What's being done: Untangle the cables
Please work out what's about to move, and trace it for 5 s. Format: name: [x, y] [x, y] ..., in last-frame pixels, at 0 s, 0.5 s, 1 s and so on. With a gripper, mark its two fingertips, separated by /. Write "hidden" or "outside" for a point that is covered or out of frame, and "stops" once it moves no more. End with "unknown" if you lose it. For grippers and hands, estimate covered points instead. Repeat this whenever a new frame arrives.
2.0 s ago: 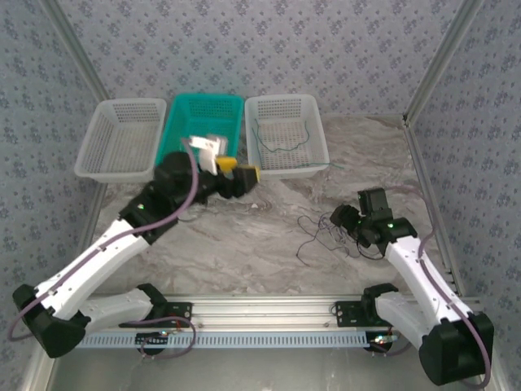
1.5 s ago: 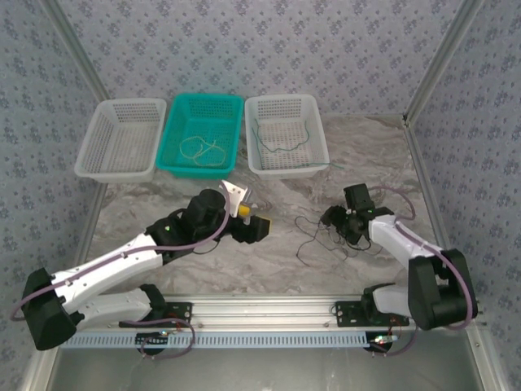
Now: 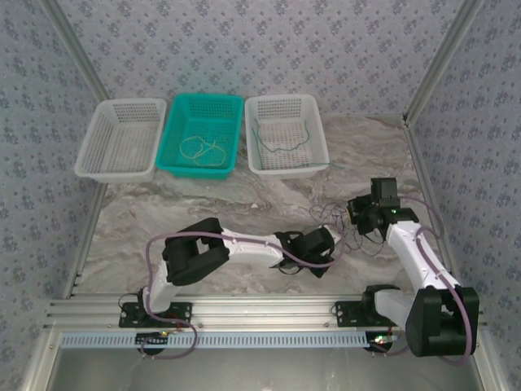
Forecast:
white cable: [340, 226] [325, 224] [313, 222] [311, 218] [298, 198] [296, 189] [300, 186] [306, 185] [322, 187] [337, 189] [324, 182]
white cable: [342, 228] [336, 231] [332, 233] [328, 232] [305, 226] [295, 224] [293, 224] [293, 225] [298, 223] [303, 222] [304, 219]
dark purple cable: [335, 226] [330, 231] [326, 235] [321, 235] [299, 233] [289, 233] [289, 234] [289, 233] [292, 227] [296, 221] [300, 220]
dark purple cable: [337, 231] [335, 234] [334, 236] [330, 235] [311, 231] [302, 230] [301, 230] [298, 230] [291, 229] [283, 228] [288, 226]
robot's left gripper: [326, 262]/[327, 263] [283, 210]/[283, 211] [265, 203]/[265, 204] [268, 206]/[268, 206] [249, 195]/[265, 202] [243, 218]/[258, 233] [283, 213]/[295, 226] [273, 217]/[273, 217] [202, 212]/[202, 212] [191, 223]/[200, 221] [250, 215]/[265, 226]
robot's right gripper: [349, 212]/[349, 212] [358, 220]/[361, 226] [328, 202]/[344, 206] [288, 214]/[303, 200] [290, 197]/[290, 197] [291, 182]/[291, 182] [283, 186]/[283, 186] [320, 172]/[320, 172] [392, 190]/[392, 191] [366, 176]/[366, 176] [314, 160]/[314, 160]

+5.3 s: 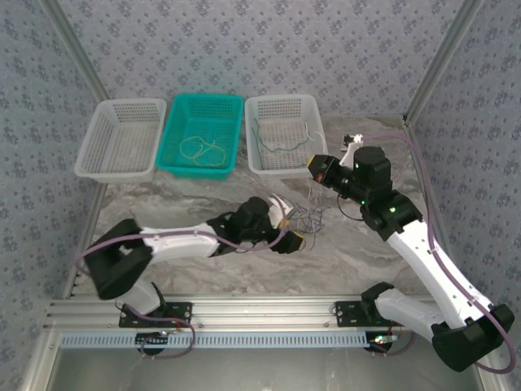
white cable: [313, 176] [316, 176] [338, 190] [344, 196] [346, 199] [322, 175] [316, 172] [346, 166] [402, 128] [431, 96] [356, 86]
white cable: [304, 217] [306, 212] [293, 209] [288, 212] [287, 216] [278, 210] [278, 210] [278, 210] [267, 209] [258, 209] [257, 210]
dark purple cable: [302, 220] [298, 215] [288, 212] [278, 216] [269, 222] [269, 228] [269, 228] [265, 224] [256, 223] [248, 221] [248, 221]
dark purple cable: [293, 225] [290, 223] [270, 217] [255, 219] [241, 225] [228, 235] [230, 236] [230, 236] [224, 237] [220, 238] [219, 237]
robot's left gripper: [288, 223]/[302, 238] [301, 227]/[301, 227] [266, 224]/[266, 224] [200, 215]/[201, 215] [203, 218]/[214, 217] [250, 207]/[267, 214] [273, 216]/[289, 222] [274, 215]/[277, 217] [262, 213]/[263, 213] [253, 211]/[254, 212] [223, 190]/[245, 193]
robot's right gripper: [309, 160]/[310, 161] [317, 163]/[318, 163] [369, 170]/[370, 170] [401, 193]/[401, 193] [379, 182]/[379, 182] [325, 162]/[325, 162] [317, 161]/[317, 162] [359, 151]/[359, 151] [439, 142]/[439, 142] [450, 46]/[450, 46] outside

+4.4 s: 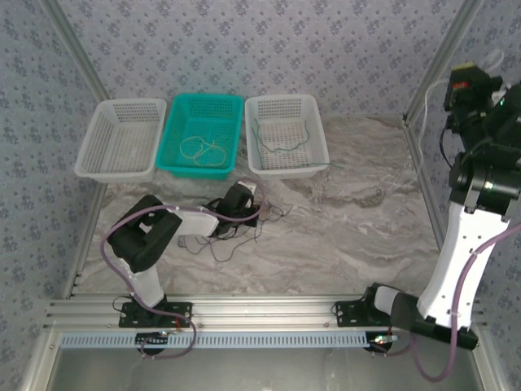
white cable: [446, 98] [371, 88] [296, 77] [231, 76] [209, 110] [207, 141] [203, 150] stops
white cable: [258, 209] [257, 209] [257, 210] [256, 211] [256, 211] [256, 211] [256, 211] [256, 211] [256, 211] [260, 205] [269, 187]
dark purple cable: [220, 238] [219, 237] [219, 236] [218, 235] [218, 235] [218, 235] [218, 235] [218, 235] [218, 235] [220, 234] [235, 220]
robot's left gripper: [254, 212]/[255, 212] [230, 198]/[250, 201] [173, 186]/[204, 187] [171, 196]/[202, 196] [168, 200]/[199, 200] [169, 203]/[200, 203] [179, 208]/[207, 208] [220, 212]/[239, 211] [246, 209]/[255, 208] [259, 198]/[259, 198] [275, 172]/[276, 172]
robot's right gripper: [457, 69]/[457, 70] outside [268, 3]/[268, 3] [236, 6]/[236, 7] [201, 75]/[201, 76] [189, 126]/[211, 135] [245, 118]/[276, 123] [284, 214]/[311, 219] [293, 212]/[320, 222] [290, 205]/[317, 214] [273, 195]/[295, 201]

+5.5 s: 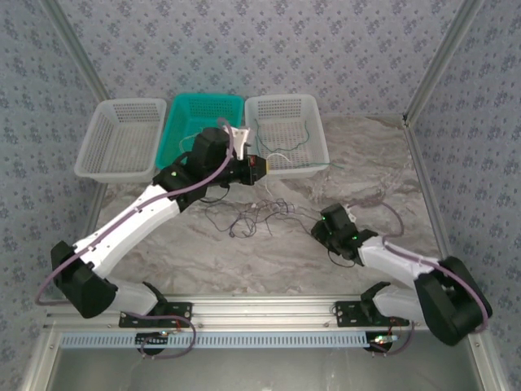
white cable: [270, 184] [266, 184] [266, 182] [260, 177] [261, 183] [260, 183] [232, 177] [231, 171] [231, 171] [224, 171] [195, 169]
dark purple cable: [256, 217] [254, 215] [254, 215] [255, 213] [254, 223] [254, 223] [254, 222] [245, 222] [241, 222] [241, 221] [234, 217]
dark purple cable: [249, 220] [244, 219] [246, 219] [251, 218] [256, 217] [256, 217] [264, 215] [260, 214] [257, 217] stops
robot's left gripper: [267, 165]/[267, 165] [263, 163]/[264, 163] [264, 165]/[264, 165] [222, 151]/[223, 151] [244, 158]/[244, 158] [245, 157]/[245, 157] [184, 144]/[184, 144] [204, 141]/[205, 141] [212, 144]/[212, 144] [206, 145]/[207, 145] [132, 142]/[132, 141]
robot's right gripper: [317, 229]/[324, 235] [277, 219]/[299, 206] [271, 203]/[277, 196] [308, 218]/[313, 217] [291, 206]/[312, 201] [267, 226]/[284, 225] [322, 229]/[325, 231] [289, 211]/[309, 211] [254, 210]/[272, 208] [262, 209]/[263, 209] [307, 211]/[307, 211]

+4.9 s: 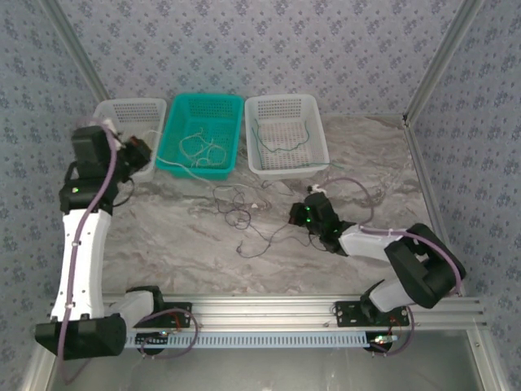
white cable: [199, 171] [179, 160] [189, 158] [188, 158] [161, 154] [143, 124] [171, 67] [169, 57] [208, 121] [208, 138] [202, 152]
dark purple cable: [243, 215] [199, 225] [189, 230] [189, 230] [243, 229] [274, 228] stops
dark purple cable: [259, 218] [243, 218] [236, 218] [233, 217] [270, 213] [294, 213] stops
robot's left gripper: [147, 147]/[147, 147] [147, 128]/[148, 128] [179, 130]/[179, 129] [173, 130]/[174, 130] [126, 135]/[126, 134] [128, 106]/[128, 106] [93, 29]/[94, 28] [162, 27]/[162, 26] [187, 87]/[187, 87] [190, 124]/[205, 119] [198, 103]/[218, 101]
robot's right gripper: [293, 207]/[293, 207] [310, 206]/[314, 207] [227, 216]/[242, 208] [217, 218]/[218, 218] [307, 198]/[307, 198] [352, 203]/[353, 203] [347, 202]/[347, 202] [343, 203]/[344, 203] [344, 204]/[344, 205] [344, 205]/[345, 205] [337, 195]/[338, 195]

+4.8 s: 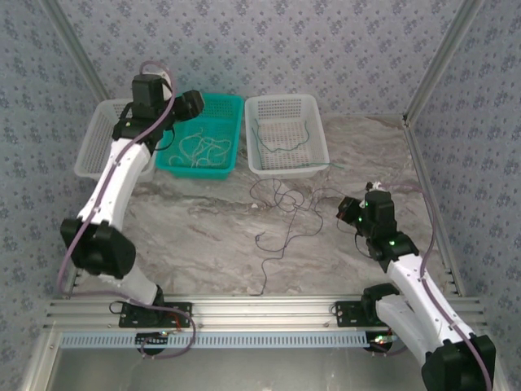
dark purple cable: [277, 227] [277, 227] [274, 225] [272, 219] [272, 190] [274, 163] [266, 143] [219, 104] [156, 72] [126, 82] [125, 120]
dark purple cable: [297, 213] [295, 213] [295, 215] [294, 217] [286, 218] [276, 219] stops
robot's left gripper: [178, 105]/[198, 99] [259, 152]/[274, 162] [290, 179]/[302, 188] [291, 175]/[291, 175] [293, 121]/[294, 121] [290, 115]/[290, 115] [269, 100]/[269, 100] [210, 64]/[210, 64] [133, 20]/[133, 19] [79, 38]/[80, 38] [108, 96]/[108, 96]
robot's right gripper: [343, 202]/[343, 202] [324, 186]/[325, 186] [306, 176]/[306, 176] [332, 165]/[332, 165] [315, 188]/[336, 190] [278, 185]/[298, 179] [273, 203]/[295, 195] [281, 211]/[300, 208] [291, 203]/[313, 199] [306, 208]/[329, 206] [307, 210]/[330, 209]

